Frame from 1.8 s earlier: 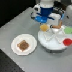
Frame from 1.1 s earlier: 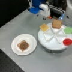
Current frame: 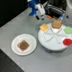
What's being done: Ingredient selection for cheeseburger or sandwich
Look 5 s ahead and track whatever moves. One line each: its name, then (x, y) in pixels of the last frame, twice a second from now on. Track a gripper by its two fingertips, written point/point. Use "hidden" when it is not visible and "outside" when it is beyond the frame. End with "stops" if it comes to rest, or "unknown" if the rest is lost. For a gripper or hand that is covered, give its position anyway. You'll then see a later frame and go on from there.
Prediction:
robot gripper: (38, 19)/(43, 20) (40, 21)/(44, 20) (41, 23)/(45, 20) (41, 24)/(45, 20) (41, 25)/(45, 20) (41, 25)/(45, 21) (41, 26)/(45, 21) (41, 26)/(45, 22) (42, 26)/(45, 22) (42, 25)/(45, 23) (42, 25)/(44, 24)

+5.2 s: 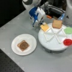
yellow cheese slice: (45, 27) (43, 24) (39, 22) (32, 23) (26, 28) (22, 32) (19, 36) (18, 39) (19, 42) (20, 42) (21, 41)
robot gripper: (42, 25)/(44, 24) (41, 22)/(43, 21) (36, 20)/(38, 19) (30, 20)/(31, 20) (24, 25)/(26, 24) (20, 29)/(21, 29) (16, 33)/(18, 33) (16, 36)/(18, 37) (16, 39)/(18, 39) (17, 38)/(19, 39) (18, 38)/(20, 38)

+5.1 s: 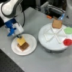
yellow cheese slice: (21, 41) (22, 41) (22, 42) (23, 43) (23, 43) (23, 44) (24, 45) stops
robot gripper: (19, 38)/(21, 38) (19, 38)/(21, 39) (20, 39)/(21, 39) (20, 40)/(22, 40) (20, 40)/(22, 40) (20, 40)/(23, 40) (20, 40)/(24, 40) (19, 39)/(24, 39) (20, 36)/(24, 35) (26, 32)/(32, 33) (34, 29)/(42, 31)

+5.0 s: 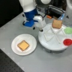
robot gripper: (34, 29)/(42, 31) (40, 27)/(49, 30) (45, 26)/(55, 29) (48, 26)/(58, 30) (49, 27)/(60, 31) (49, 30)/(60, 34) (50, 31)/(60, 35) (50, 32)/(60, 36) stops

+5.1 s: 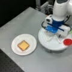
red tomato slice: (68, 42) (68, 42) (68, 41) (69, 40) (70, 38) (70, 36) (70, 35) (70, 35) (70, 35) (70, 35) (70, 34)
robot gripper: (50, 33)/(60, 36) (50, 33)/(60, 36) (50, 33)/(60, 36) (49, 33)/(60, 36) (49, 34)/(60, 35) (49, 34)/(60, 34) (49, 34)/(61, 34) (50, 34)/(62, 33) (51, 35)/(62, 33) stops

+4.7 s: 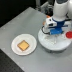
plain bread slice: (48, 25) (47, 25) (46, 26) (45, 27) (44, 27) (44, 27) (42, 29) stops
red tomato slice: (70, 35) (70, 34) (69, 33) (68, 31) (68, 31) (68, 31) (66, 29) stops
robot gripper: (51, 35)/(62, 33) (51, 35)/(62, 32) (51, 35)/(61, 32) (51, 36)/(61, 31) (51, 37)/(60, 31) (51, 37)/(60, 31) (50, 37)/(59, 30) (50, 37)/(59, 30) (50, 35)/(59, 29) (49, 32)/(60, 27) (46, 27)/(58, 25)

